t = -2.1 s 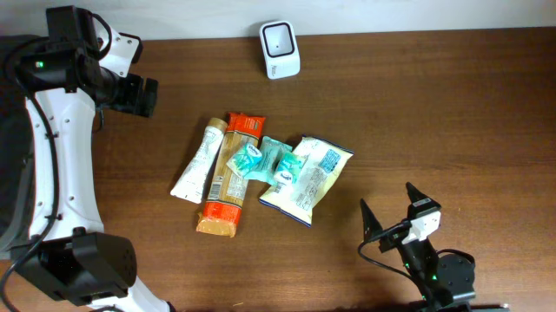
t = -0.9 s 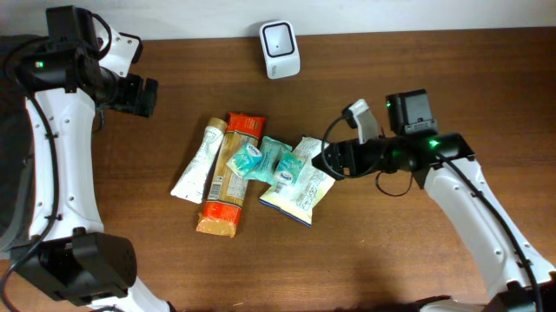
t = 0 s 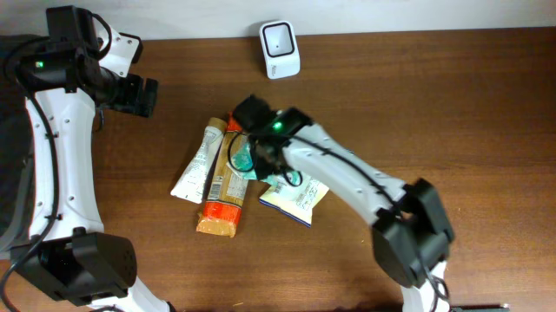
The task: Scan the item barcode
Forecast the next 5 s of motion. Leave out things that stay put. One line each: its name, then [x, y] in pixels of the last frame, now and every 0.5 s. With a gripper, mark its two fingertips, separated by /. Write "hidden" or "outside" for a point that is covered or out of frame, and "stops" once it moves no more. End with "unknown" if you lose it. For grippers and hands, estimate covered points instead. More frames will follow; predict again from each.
small teal tissue pack: [288, 169] hidden hidden hidden [304, 166] [304, 166] [306, 166] [301, 165] [304, 130] [320, 93] [303, 33]
robot's right gripper: [266, 170]/[291, 163] [293, 171]/[293, 171] [280, 180]/[281, 180] [277, 180]/[277, 180] [322, 172]/[339, 174] [308, 162]/[329, 161] [306, 169]/[323, 169] [309, 173]/[310, 173] [318, 128]/[318, 128] [323, 104]/[323, 105] [309, 22]/[309, 22]

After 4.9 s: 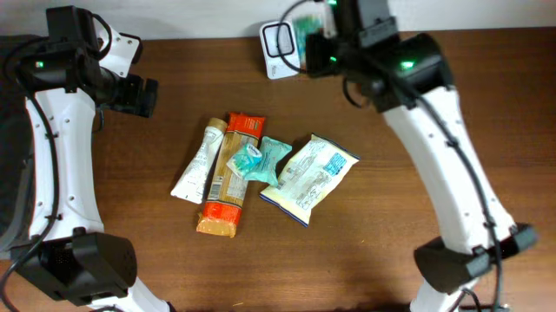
small teal tissue pack: [308, 34] [283, 29] [283, 29] [368, 64] [410, 123] [435, 158] stops
white and pale yellow snack bag: [309, 179] [309, 179] [309, 179] [309, 179] [309, 179] [309, 179] [306, 182] [298, 192] [314, 148] [317, 130] [330, 120]
flat teal wipes pouch: [268, 160] [268, 160] [268, 160] [268, 160] [268, 160] [268, 160] [268, 160] [268, 160] [275, 146] stops
robot's right gripper: [318, 42]/[318, 42] [285, 32]/[285, 32] [285, 33]/[285, 33] [381, 70]/[382, 70] [437, 147]/[442, 150] [378, 114]/[411, 112] [321, 157]/[341, 145] [315, 175]/[316, 175] [330, 143]/[330, 143] [326, 131]/[326, 131] [359, 117]/[359, 117]

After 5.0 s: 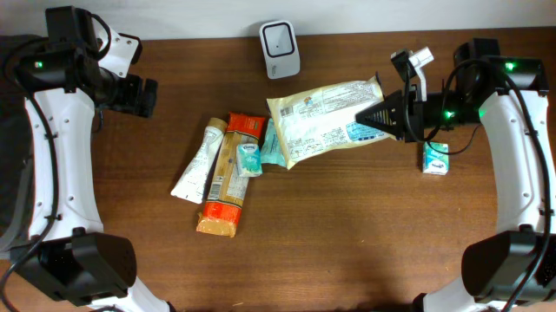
white and pale yellow snack bag: [330, 120] [313, 94] [311, 27] [305, 22] [297, 17] [335, 56] [385, 106] [425, 146] stops
robot's right gripper: [359, 117]/[359, 117] [326, 86]/[326, 86] [306, 0]/[306, 0] [299, 9]/[299, 9] [301, 19]/[301, 18] [401, 70]/[402, 70] [457, 130]/[459, 131] [442, 102]/[478, 114] [316, 110]/[352, 109] [276, 139]/[300, 144] [267, 144]/[281, 147]

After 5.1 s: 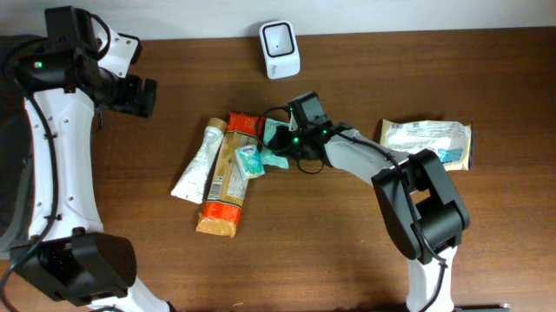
flat teal wipes pouch: [277, 144] [304, 158] [342, 178] [351, 178] [354, 179] [357, 180] [367, 186] [364, 187] [358, 186] [352, 184] [349, 202]
small teal tissue pack: [249, 162] [264, 194] stops
robot's right gripper: [271, 146]/[277, 147] [303, 159]/[304, 159] [342, 174]/[345, 173] [312, 188]/[336, 172] [335, 169]/[359, 163] [349, 161]/[349, 161] [344, 178]/[344, 178] [385, 175]/[399, 177] [340, 200]/[352, 199] [363, 167]/[389, 172] [356, 188]/[361, 189]

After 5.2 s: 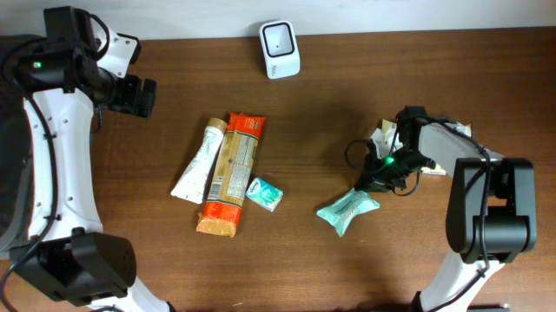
flat teal wipes pouch: [348, 210] [350, 203] [350, 203] [349, 207] hidden [338, 143] [327, 155] [323, 158] [322, 159] [321, 160] [320, 155]
robot's right gripper: [358, 188]/[358, 188] [344, 143]/[352, 142] [357, 183]/[380, 182] [353, 200]/[362, 201] [362, 162]/[362, 161] [349, 130]/[349, 130] [292, 169]/[314, 157] [329, 149]/[351, 151] [324, 151]/[340, 153] [324, 152]/[335, 155] [330, 157]/[331, 157]

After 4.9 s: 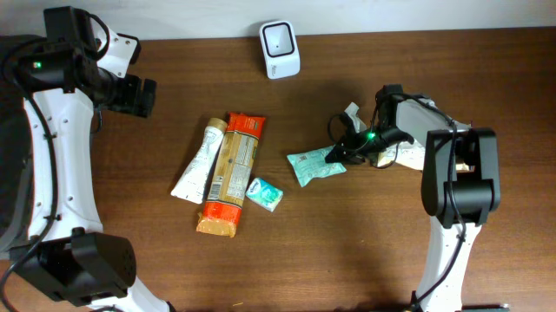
flat teal wipes pouch: [316, 165] [336, 115] [313, 95] [283, 12] [293, 22] [313, 54] [357, 107] [400, 141] [417, 140] stops
robot's right gripper: [329, 160]/[329, 160] [354, 110]/[354, 110] [332, 87]/[332, 87] [284, 7]/[284, 7] [294, 17]/[294, 16] [292, 21]/[292, 20] [392, 101]/[392, 101] [419, 134]/[420, 134] [428, 128]/[452, 138] [290, 166]/[309, 161] [256, 202]/[265, 191]

